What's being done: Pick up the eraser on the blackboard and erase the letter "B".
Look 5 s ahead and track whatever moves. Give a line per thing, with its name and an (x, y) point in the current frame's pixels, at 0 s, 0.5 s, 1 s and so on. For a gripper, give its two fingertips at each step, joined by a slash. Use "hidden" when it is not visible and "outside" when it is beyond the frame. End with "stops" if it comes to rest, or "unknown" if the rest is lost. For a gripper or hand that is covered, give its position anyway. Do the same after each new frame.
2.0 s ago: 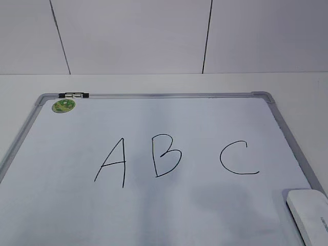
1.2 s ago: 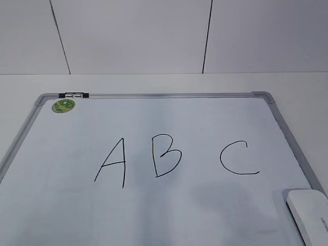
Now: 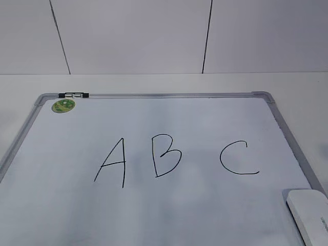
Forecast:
robot's left gripper: outside outside outside (7, 127)/(20, 128) (14, 131)/(26, 132) (22, 139)/(33, 139) (23, 138)/(34, 139) (25, 136)/(36, 137) (26, 140)/(37, 141) (29, 145)/(39, 145) (33, 145)/(34, 145)

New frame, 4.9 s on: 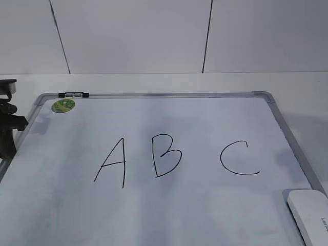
robot's right gripper: outside outside outside outside (325, 217)/outside (313, 220)/outside (309, 219)/outside (319, 227)/outside (313, 221)/outside (304, 231)/outside (302, 234)/outside

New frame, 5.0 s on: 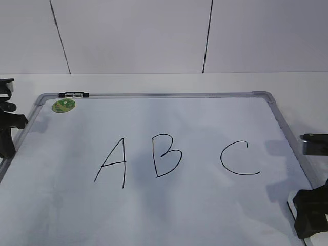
white eraser: (318, 222) (318, 222) (320, 218) (318, 204) (303, 165) (255, 154) (207, 143) (182, 136) (178, 134) (177, 134) (175, 138)
robot's right gripper: (302, 234)/outside (304, 233)/outside (303, 221)/outside (305, 210)/outside (283, 161)/(316, 161) (219, 142)/(248, 140) (182, 136)/(207, 132) (167, 129)/(189, 126) (165, 131)/(186, 128) (163, 132)/(184, 128) (161, 133)/(182, 129)

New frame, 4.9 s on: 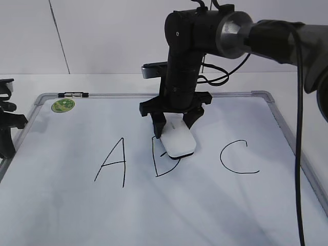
white eraser: (175, 135) (174, 149) (172, 173) (171, 166) (178, 151) (193, 128) (181, 136) (170, 153) (160, 167) (167, 192) (167, 223)
robot's right gripper: (160, 133)/(182, 129) (160, 146)/(182, 142) (154, 169)/(178, 162) (158, 167)/(182, 159) (161, 145)/(183, 138) (181, 123)/(203, 119) (167, 133)/(189, 130) (152, 150)/(175, 144) (143, 162)/(167, 155) (149, 186)/(176, 180) (143, 217)/(172, 205)

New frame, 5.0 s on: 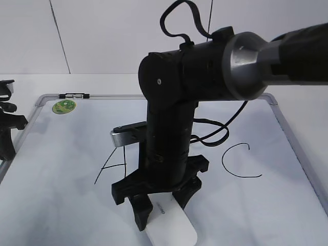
white eraser: (167, 223) (176, 213) (167, 191) (171, 163) (182, 142) (190, 125) (189, 108) (226, 99) (282, 98) (308, 119) (299, 137)
robot's right gripper: (143, 217)/(172, 205) (157, 207)/(185, 194) (149, 182)/(175, 171) (154, 152)/(177, 146) (172, 134)/(195, 130) (180, 126)/(202, 123) (175, 101)/(197, 98) (200, 89)/(225, 84) (263, 92)/(295, 88) (296, 115)/outside (279, 139)/(307, 136)

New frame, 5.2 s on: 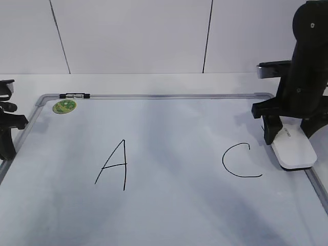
robot's right gripper: (273, 140)/(301, 138) (270, 138)/(298, 136) (270, 138)/(298, 136) (273, 144)/(300, 140) (272, 144)/(299, 141) (272, 146)/(300, 142) (269, 148)/(299, 145) (272, 152)/(304, 149) (272, 140)/(304, 137) (267, 125)/(298, 121) (265, 103)/(297, 102)

